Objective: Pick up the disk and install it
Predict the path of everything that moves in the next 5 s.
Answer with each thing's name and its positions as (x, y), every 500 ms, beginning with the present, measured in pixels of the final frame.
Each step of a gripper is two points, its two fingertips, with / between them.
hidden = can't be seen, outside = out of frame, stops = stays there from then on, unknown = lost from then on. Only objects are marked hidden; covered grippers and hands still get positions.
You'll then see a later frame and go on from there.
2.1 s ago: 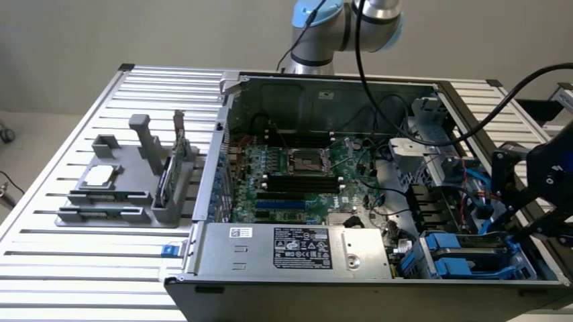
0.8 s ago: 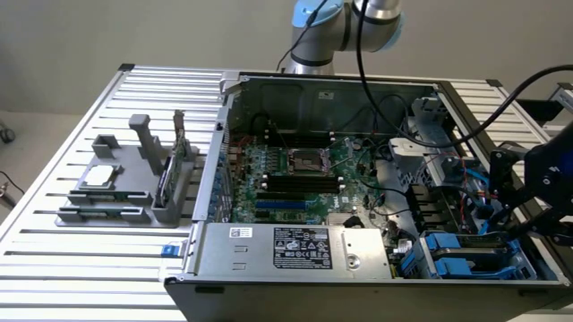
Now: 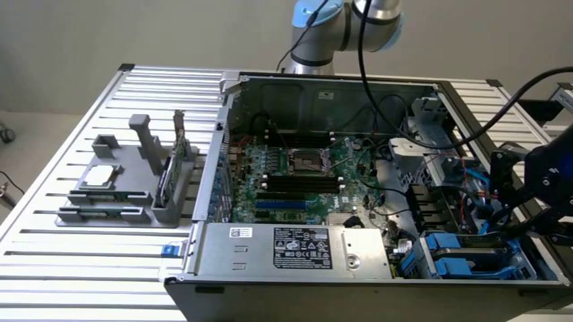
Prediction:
gripper: (505, 236)/(490, 223) (504, 236)/(490, 223) (503, 236)/(489, 223) (501, 235)/(489, 224) (498, 233)/(491, 226) (497, 232)/(491, 227) (497, 231)/(492, 227) (496, 227)/(492, 223) (491, 226)/(487, 222) (489, 229)/(484, 224) (495, 235)/(490, 231)

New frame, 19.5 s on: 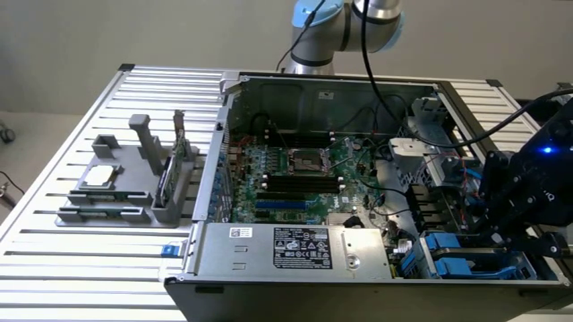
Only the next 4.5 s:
gripper: (479, 242)/(476, 235) (485, 244)/(478, 228) (495, 236)/(486, 220) (491, 232)/(482, 216) (481, 229)/(473, 212) (479, 226)/(470, 209) (478, 226)/(470, 209) (478, 226)/(470, 209) (478, 224)/(469, 208) (474, 216)/(466, 200)

